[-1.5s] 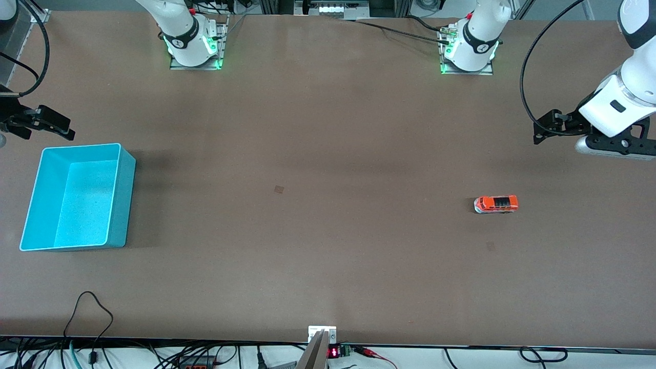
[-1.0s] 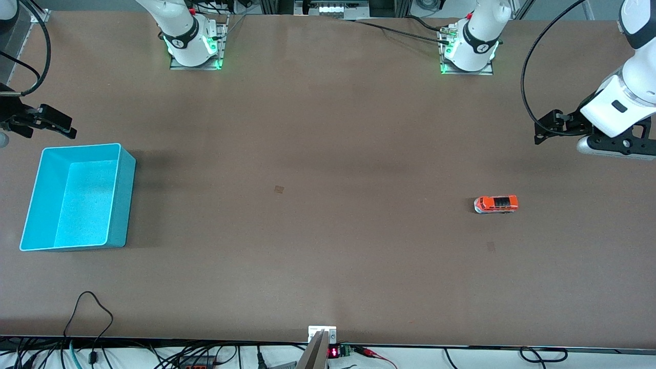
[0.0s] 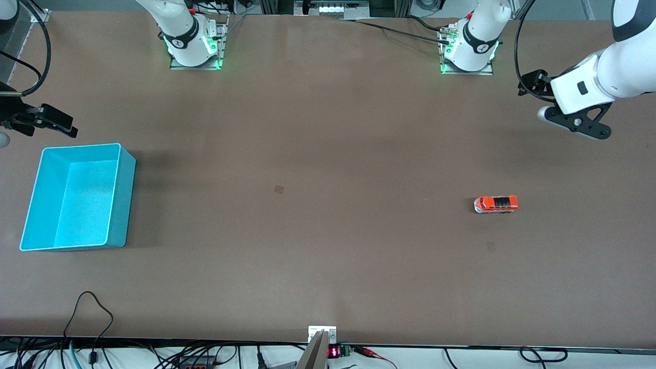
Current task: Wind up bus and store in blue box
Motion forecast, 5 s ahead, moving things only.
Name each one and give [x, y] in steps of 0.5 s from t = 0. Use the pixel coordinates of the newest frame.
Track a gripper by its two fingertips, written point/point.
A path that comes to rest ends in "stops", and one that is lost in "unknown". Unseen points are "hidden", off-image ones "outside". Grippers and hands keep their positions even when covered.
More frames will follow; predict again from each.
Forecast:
orange toy bus: [496, 205] [496, 205] [496, 205] [496, 205] [496, 205] [496, 203] [502, 201] [526, 200] [546, 199] stops
robot's left gripper: [522, 92]/[557, 105] [519, 122]/[541, 150] [511, 180]/[521, 209] [504, 189]/[507, 216] [498, 189]/[502, 215] [494, 193]/[496, 208] [495, 193]/[497, 208] [515, 193]/[519, 207] [552, 192]/[556, 206] stops

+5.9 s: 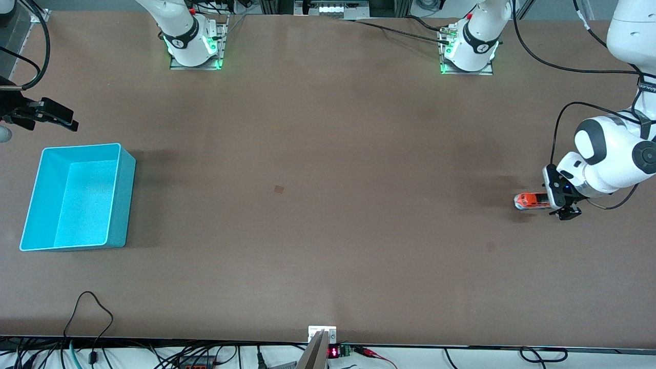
orange toy bus: [536, 201] [471, 204] [366, 210] [273, 215] [193, 220] [147, 222] stops
robot's left gripper: [545, 186]/[552, 212] [543, 173]/[551, 201] [542, 168]/[555, 196] [563, 153]/[583, 183] [579, 141]/[602, 173] [563, 135]/[592, 162] [536, 136]/[576, 143] [533, 135]/[573, 137] stops
robot's right gripper: [35, 125]/[75, 126] [35, 125]/[75, 126] [35, 125]/[75, 126] [35, 125]/[75, 126] [35, 125]/[75, 126] [36, 125]/[76, 127] [45, 131]/[84, 132] [88, 159]/[122, 158] [117, 178]/[149, 170] [128, 203]/[155, 184] [123, 222]/[141, 195]

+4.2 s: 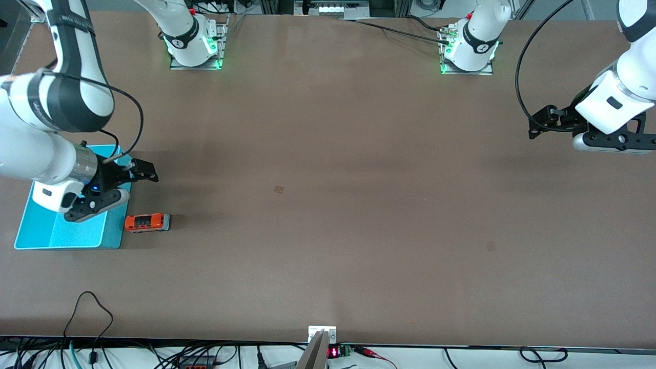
orange toy bus: [147, 222] [147, 222] [147, 222] [147, 222] [147, 222] [148, 222] [152, 224] [156, 234] [129, 224] [95, 208] [69, 195]
robot's right gripper: [124, 191]/[154, 177] [123, 212]/[146, 189] [126, 229]/[139, 201] [135, 230]/[144, 202] [138, 233]/[146, 207] [142, 231]/[148, 208] [147, 231]/[151, 216] [154, 241]/[163, 226] [116, 236]/[132, 224] [64, 207]/[82, 201] [60, 195]/[76, 194]

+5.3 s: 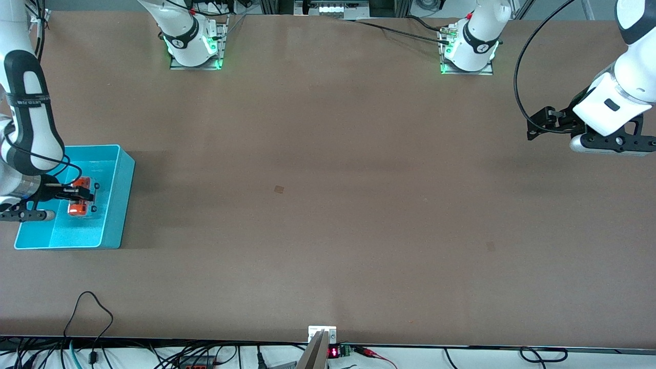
robot's right gripper: [73, 197]/[89, 197] [77, 205]/[93, 205] [67, 207]/[95, 207] [47, 213]/[78, 212] [53, 207]/[87, 204] [53, 170]/[90, 171] [33, 153]/[71, 157] [39, 156]/[77, 159] [34, 135]/[73, 137] [39, 129]/[77, 130] [37, 127]/[76, 129]

